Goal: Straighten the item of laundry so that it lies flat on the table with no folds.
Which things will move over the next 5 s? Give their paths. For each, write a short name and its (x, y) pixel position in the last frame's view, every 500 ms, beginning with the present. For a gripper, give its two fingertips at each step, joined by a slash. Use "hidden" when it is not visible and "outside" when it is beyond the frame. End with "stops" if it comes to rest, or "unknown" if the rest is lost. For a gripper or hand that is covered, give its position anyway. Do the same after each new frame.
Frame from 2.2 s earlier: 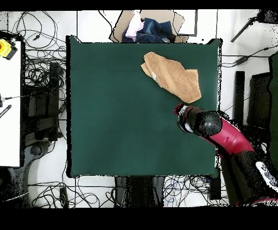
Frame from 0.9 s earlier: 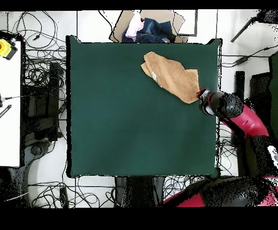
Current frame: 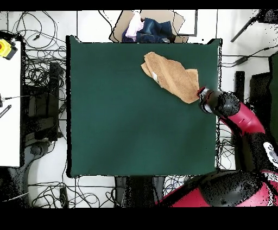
tan towel: (173, 77) (173, 77) (173, 77) (173, 77) (173, 77) (173, 77) (173, 77) (172, 76) (161, 70) (159, 69) (158, 69)
gripper: (200, 92)/(205, 96) (200, 92)/(205, 96) (200, 92)/(205, 96) (200, 92)/(205, 96) (200, 92)/(205, 96) (200, 91)/(205, 96) (200, 91)/(204, 96) (193, 89)/(198, 94) (176, 84)/(182, 88) (177, 86)/(177, 86) (177, 86)/(177, 86)

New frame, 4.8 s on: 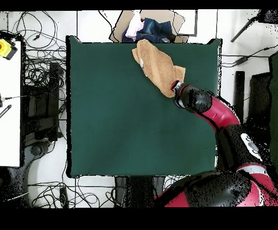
tan towel: (159, 69) (158, 69) (156, 73) (157, 82) (157, 90) (157, 96) (160, 114) (161, 120) stops
gripper: (177, 86)/(177, 86) (174, 88)/(174, 88) (164, 99)/(164, 99) (161, 115)/(161, 115) (161, 121)/(161, 121) (163, 127)/(163, 127) (169, 146)/(169, 146) (165, 153)/(165, 153) (161, 151)/(166, 156) (157, 147)/(162, 152) (154, 135)/(160, 140)

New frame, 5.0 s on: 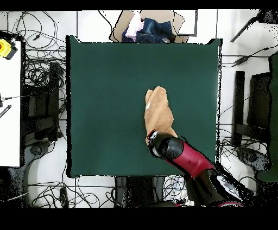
gripper: (154, 135)/(160, 140) (164, 122)/(170, 127) (170, 119)/(176, 124) (170, 113)/(175, 118) (172, 111)/(177, 115) (172, 111)/(177, 115) (173, 110)/(173, 110) (173, 110)/(173, 110) (175, 110)/(175, 110) (184, 105)/(184, 105) (189, 98)/(196, 103)

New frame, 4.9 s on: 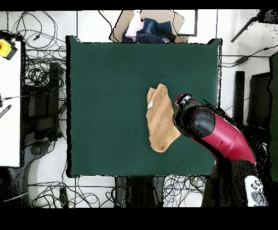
gripper: (188, 99)/(194, 103) (192, 92)/(198, 97) (186, 86)/(192, 91) (177, 77)/(183, 82) (180, 76)/(186, 81) (183, 75)/(189, 81) (174, 76)/(178, 83) (158, 78)/(161, 84) (151, 78)/(154, 84) (154, 78)/(158, 84) (155, 77)/(159, 83)

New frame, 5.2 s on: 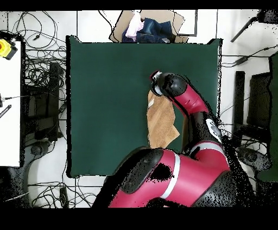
tan towel: (162, 117) (162, 117) (162, 118) (162, 119) (162, 119) (162, 118) (163, 114) (164, 111) stops
gripper: (155, 77)/(160, 82) (155, 77)/(160, 83) (162, 81)/(167, 87) (166, 82)/(171, 88) (165, 84)/(170, 89) (164, 84)/(170, 89) (166, 79)/(171, 84) (170, 80)/(170, 80) (171, 78)/(171, 78) (171, 78)/(171, 78) (176, 82)/(176, 82)

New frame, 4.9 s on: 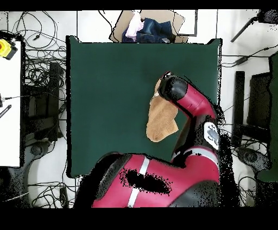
tan towel: (163, 110) (165, 112) (167, 113) (166, 112) (159, 111) (150, 112) (152, 111) (151, 111) (152, 109) (159, 107) (161, 106)
gripper: (174, 80)/(174, 80) (184, 91)/(184, 91) (186, 96)/(186, 96) (179, 97)/(179, 97) (151, 106)/(151, 106) (149, 112)/(149, 112) (159, 108)/(159, 108) (159, 110)/(159, 110) (168, 108)/(168, 108) (177, 102)/(177, 102) (175, 104)/(175, 104)

